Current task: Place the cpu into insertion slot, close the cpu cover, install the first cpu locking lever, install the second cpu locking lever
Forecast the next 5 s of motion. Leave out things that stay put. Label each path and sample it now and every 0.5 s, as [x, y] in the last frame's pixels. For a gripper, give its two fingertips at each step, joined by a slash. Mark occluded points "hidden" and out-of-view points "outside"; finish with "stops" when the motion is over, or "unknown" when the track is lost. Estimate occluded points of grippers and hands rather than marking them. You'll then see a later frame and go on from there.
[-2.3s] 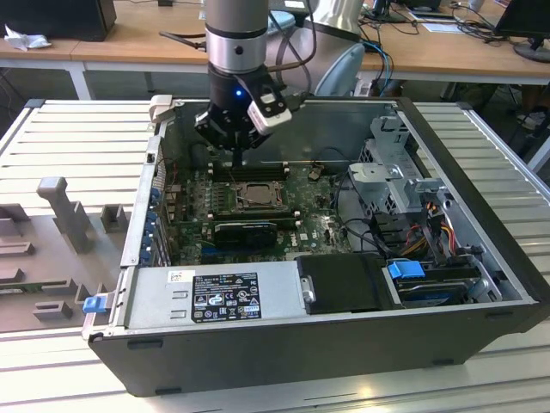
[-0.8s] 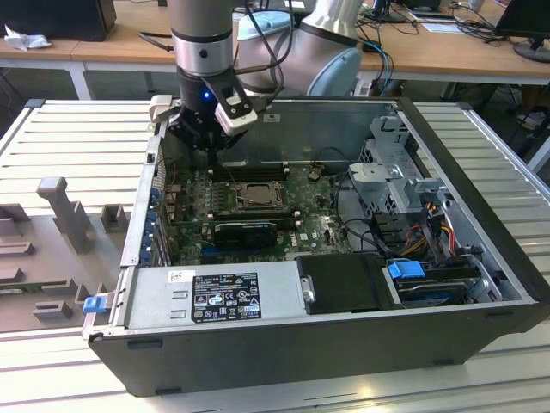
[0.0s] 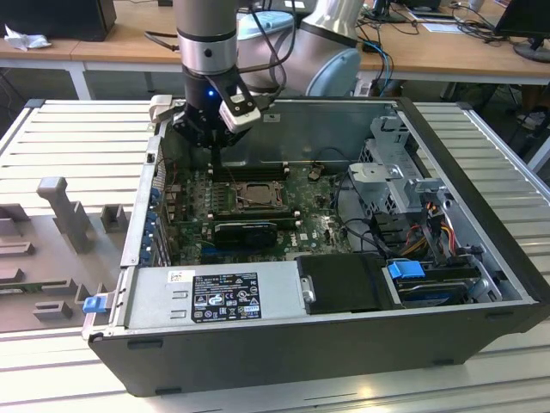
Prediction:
first metal CPU locking lever: [232, 176] [233, 175] [235, 174] [238, 174] [243, 175] [248, 175] [253, 175] stops
gripper: [217, 164]/[216, 164] [218, 164]/[218, 164] [225, 164]/[224, 164] [234, 164]/[234, 164] [243, 164]/[243, 164] [248, 163]/[248, 163] [252, 166]/[252, 166] [255, 169]/[255, 169] [256, 171]/[256, 171] [259, 172]/[259, 172] [261, 174]/[261, 174]

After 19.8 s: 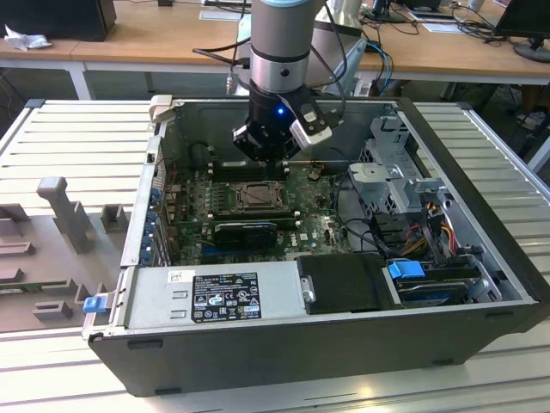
gripper: [269, 175]/[269, 176] [270, 182]/[270, 182] [269, 192]/[268, 192] [269, 199]/[268, 199] [258, 201]/[258, 201] [254, 206]/[253, 206] [249, 207]/[249, 208] [245, 209]/[244, 209] [239, 210]/[239, 210] stops

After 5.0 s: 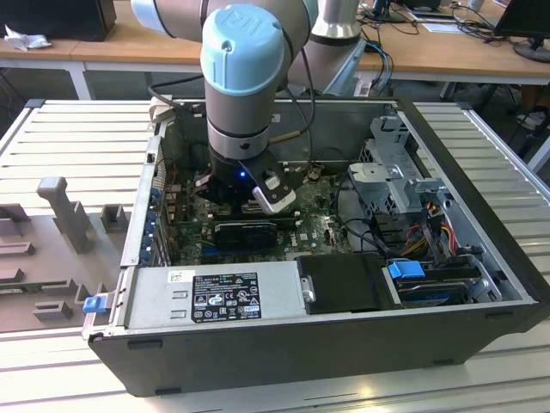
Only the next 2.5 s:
gripper: [236, 211]/[236, 211] [235, 212]/[235, 212] [235, 211]/[234, 211] [233, 210]/[233, 210] [233, 206]/[233, 206] [233, 199]/[233, 199]

